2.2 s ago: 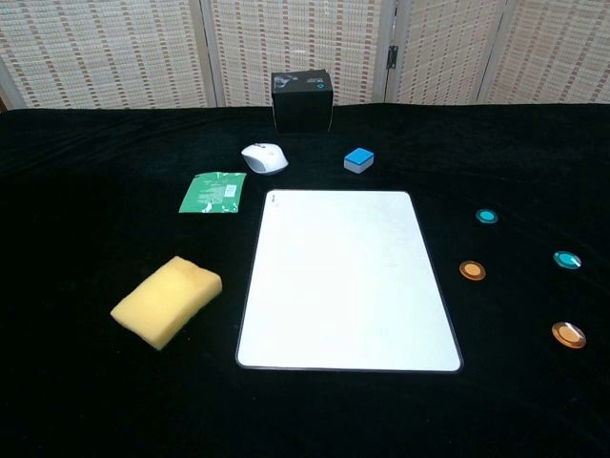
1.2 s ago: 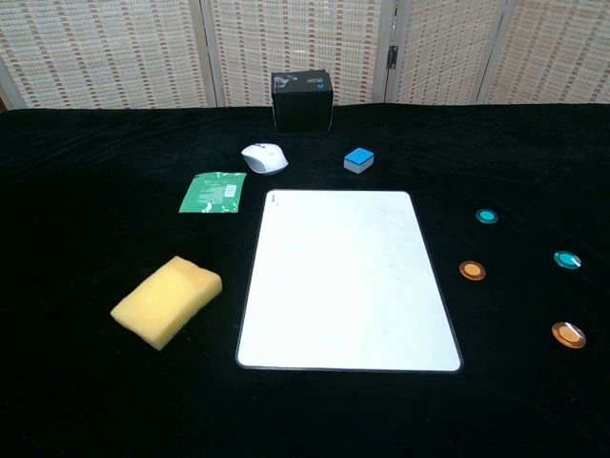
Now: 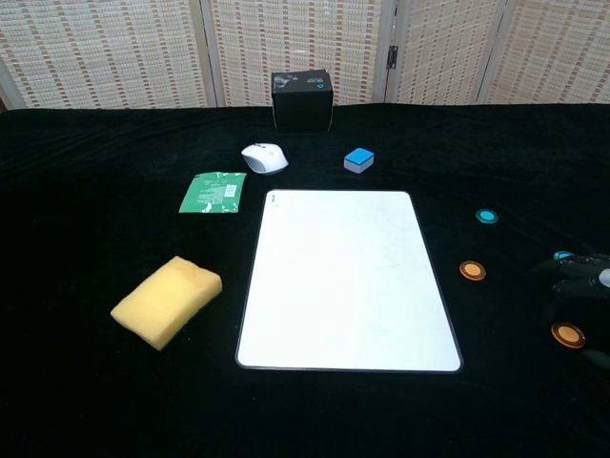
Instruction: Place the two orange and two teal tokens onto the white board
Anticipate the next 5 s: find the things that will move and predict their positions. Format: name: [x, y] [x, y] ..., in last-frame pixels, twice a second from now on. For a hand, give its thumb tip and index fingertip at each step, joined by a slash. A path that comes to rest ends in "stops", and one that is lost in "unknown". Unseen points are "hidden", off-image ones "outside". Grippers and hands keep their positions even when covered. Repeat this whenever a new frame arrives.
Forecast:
orange round token: [569, 335] [570, 335] [569, 336] [568, 333] [534, 309] [406, 286] [332, 308] [321, 316] stops
five-fingered robot hand: [584, 354]/[547, 320] [586, 350]/[553, 320] [587, 350]/[556, 321] [585, 347]/[555, 318] [550, 323]/[519, 295] [421, 299]/[391, 277] [372, 286]/[330, 250] [440, 267]/[404, 235] [481, 269]/[453, 246] [482, 282]/[457, 261] [483, 277]/[460, 256]

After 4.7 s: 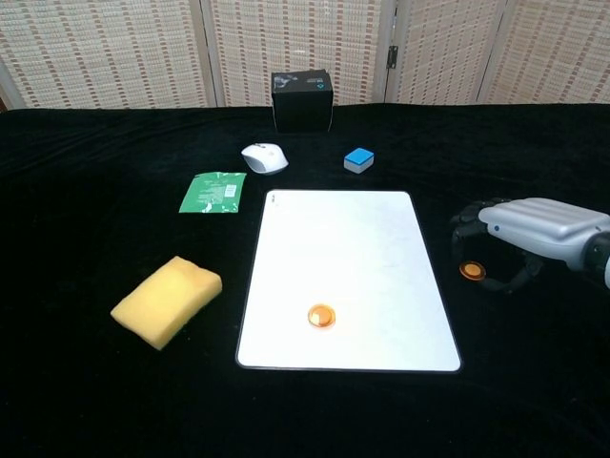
orange round token: [473, 271] [474, 260] [408, 277] [358, 311] stops
teal round token: hidden [567, 260] hidden [567, 260] hidden [567, 260] [567, 260] [567, 260] [566, 259] [546, 244] [400, 227]
five-fingered robot hand: [482, 282]/[459, 260] [483, 273]/[461, 252] [419, 289]/[393, 270] [371, 323]/[344, 304] [394, 300]/[339, 245] [521, 252]/[491, 224] [565, 260]/[541, 238] [580, 270]/[557, 249] [575, 272]/[554, 250] [556, 256]/[534, 235] [407, 239]/[387, 221]

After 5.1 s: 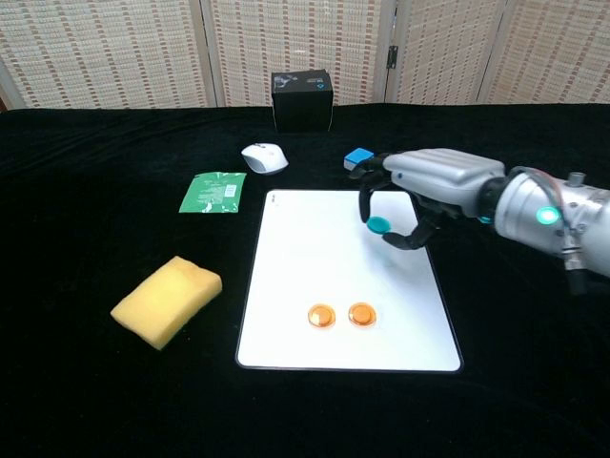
teal round token: [378, 225] [321, 236] [318, 251] stops
teal round token: [487, 217] hidden hidden [487, 217] [487, 217] [487, 217] [476, 217] [423, 217] [371, 234] [351, 248] [347, 251]
five-fingered robot hand: [385, 237]/[365, 219] [327, 247]/[309, 231] [365, 219]/[334, 182] [476, 205]/[454, 182] [497, 223]/[478, 205] [495, 224]/[478, 206] [483, 226]/[467, 208] [429, 227]/[411, 211] [377, 244]/[356, 225] [358, 255]/[332, 230] [400, 209]/[367, 168]

